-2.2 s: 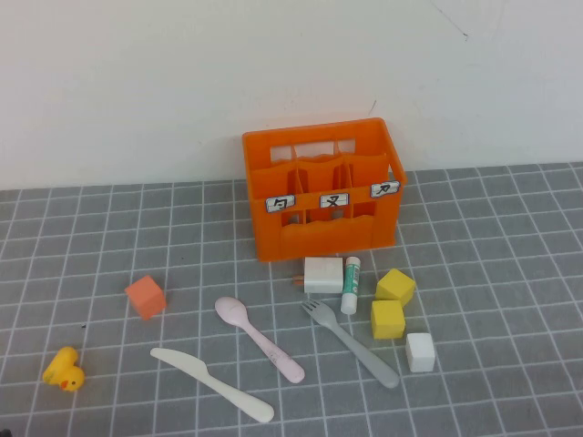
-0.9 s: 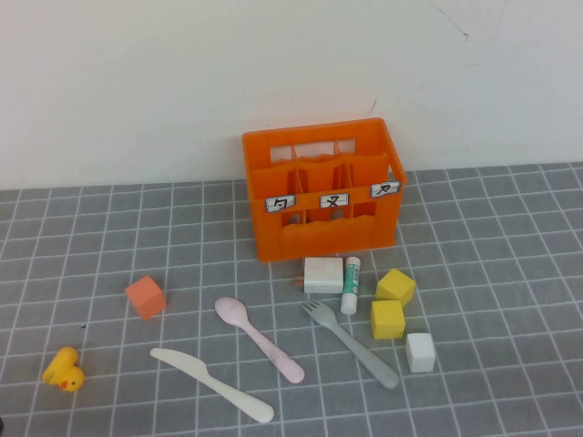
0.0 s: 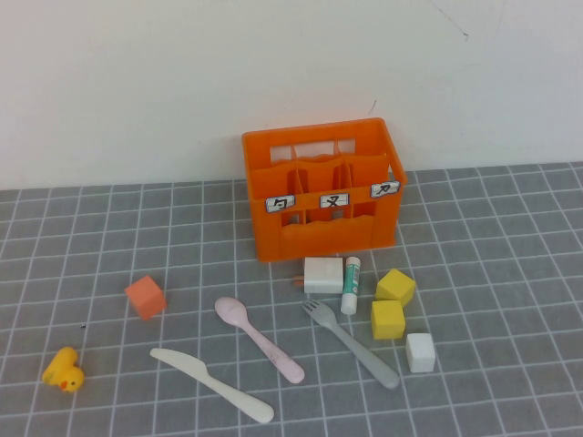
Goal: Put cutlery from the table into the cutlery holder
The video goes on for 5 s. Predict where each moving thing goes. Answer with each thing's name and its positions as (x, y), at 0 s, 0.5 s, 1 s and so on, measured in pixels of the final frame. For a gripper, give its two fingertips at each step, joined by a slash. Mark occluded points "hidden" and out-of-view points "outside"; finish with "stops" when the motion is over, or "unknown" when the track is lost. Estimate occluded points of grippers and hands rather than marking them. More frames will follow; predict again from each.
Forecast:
robot's left gripper: outside outside (30, 373)/(30, 373) (130, 341)/(130, 341) (115, 330)/(115, 330) (169, 376)/(169, 376) (215, 387)/(215, 387) (267, 369)/(267, 369) (260, 418)/(260, 418) (230, 398)/(230, 398) (203, 378)/(203, 378)

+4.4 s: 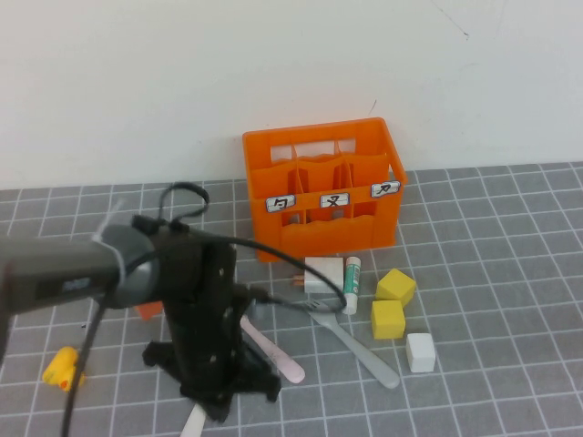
cream plastic knife: (209, 385) (209, 384) (210, 384) (211, 383) (212, 382) (212, 361) (232, 263) (297, 131) (309, 99) (321, 67) (362, 80)
robot's left gripper: (220, 419)/(220, 419) (216, 366)/(216, 366) (205, 382)/(216, 386) (188, 397)/(215, 406) (199, 400)/(208, 403) (201, 381)/(210, 383) (217, 283)/(227, 286) (297, 130)/(307, 131) (291, 77)/(301, 78) (320, 90)/(330, 91) (357, 108)/(366, 110)
robot's right gripper: outside outside outside (570, 418)/(570, 418) (571, 418)/(571, 418) (571, 418)/(571, 418) (570, 416)/(570, 416) (566, 413)/(566, 413) (566, 414)/(566, 414) (565, 428)/(565, 428) (565, 433)/(565, 433)

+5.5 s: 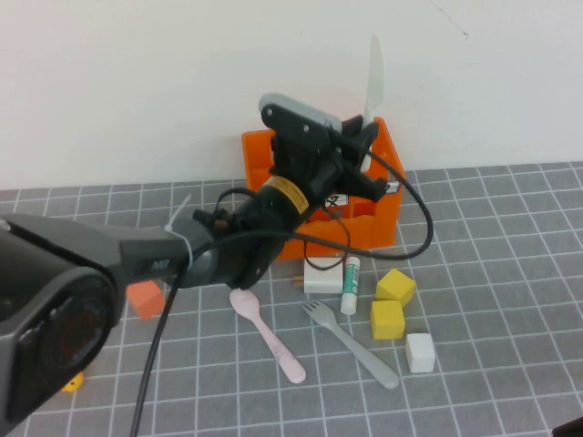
cream plastic knife: (373, 103) (357, 166) stops
robot's left gripper: (364, 128)/(372, 131) (362, 132)/(384, 142) (335, 89)/(338, 90) (239, 229)/(239, 229) (305, 311)/(305, 311) (305, 351)/(305, 351) (262, 364)/(262, 364) (263, 305)/(264, 306) (248, 333)/(270, 346) (249, 342)/(268, 354) (254, 349)/(263, 354)

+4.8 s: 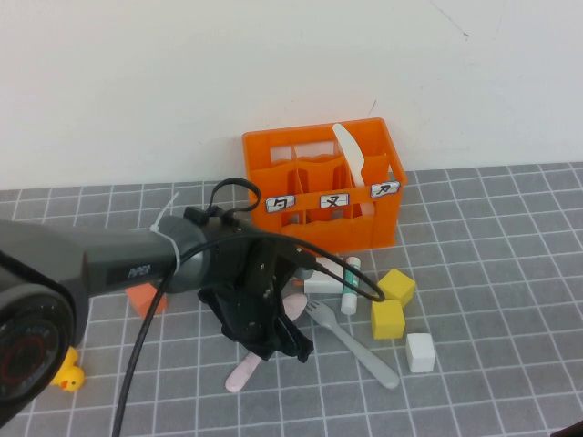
pink plastic spoon: (267, 341) (260, 338) (266, 243) (303, 121) (276, 62) (274, 111) (272, 161) (270, 181) stops
robot's left gripper: (254, 348)/(264, 354) (252, 342)/(261, 346) (255, 252)/(265, 256) (292, 137)/(303, 140) (270, 85)/(281, 86) (282, 114)/(292, 117) (282, 153)/(295, 158) (260, 98)/(270, 102) (134, 67)/(134, 67) (41, 314)/(41, 314) (33, 382)/(33, 382)
robot's right gripper: outside outside outside outside outside outside outside outside (575, 381)/(575, 381) (487, 354)/(487, 354) (362, 351)/(362, 351)

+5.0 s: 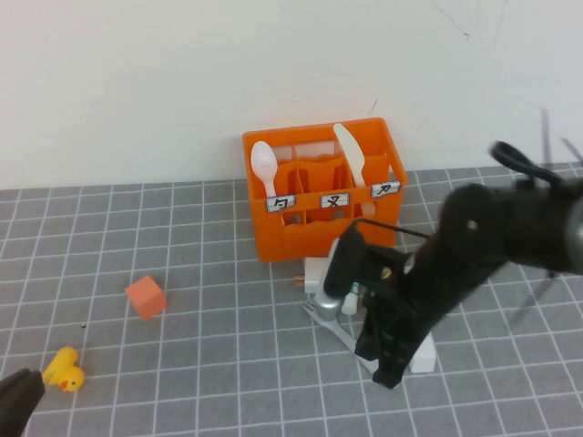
yellow cube: hidden (389, 320) (393, 320) (398, 319) (400, 317) (400, 317) (400, 317) (402, 317) (408, 316) stops
robot's right gripper: (362, 351)/(362, 351) (353, 347)/(361, 319) (351, 360)/(360, 332) (356, 371)/(366, 329) (361, 371)/(364, 339) (356, 371)/(359, 338) (343, 357)/(347, 324) (349, 354)/(363, 325) (358, 359)/(373, 330) (361, 360)/(373, 335) (365, 345)/(370, 335)

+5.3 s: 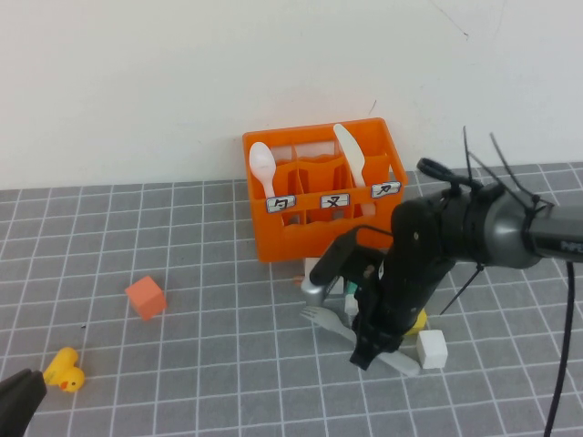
grey plastic fork: (361, 341) (296, 243) (228, 50) (267, 65) (306, 80) (307, 73) (312, 139) (311, 180) stops
robot's left gripper: (35, 382)/(35, 382) (35, 382)/(35, 382) (34, 382)/(34, 382) (34, 382)/(34, 382) (33, 381)/(33, 381) (33, 381)/(33, 381) (33, 381)/(33, 381) (33, 381)/(33, 381) (13, 354)/(13, 354) outside outside
robot's right gripper: (365, 350)/(370, 340) (295, 290)/(301, 280) (227, 56)/(237, 46) (252, 54)/(263, 43) (302, 97)/(314, 90) (304, 91)/(317, 85) (309, 148)/(321, 142) (300, 127)/(330, 114) (266, 84)/(266, 84) (386, 241)/(386, 241) outside

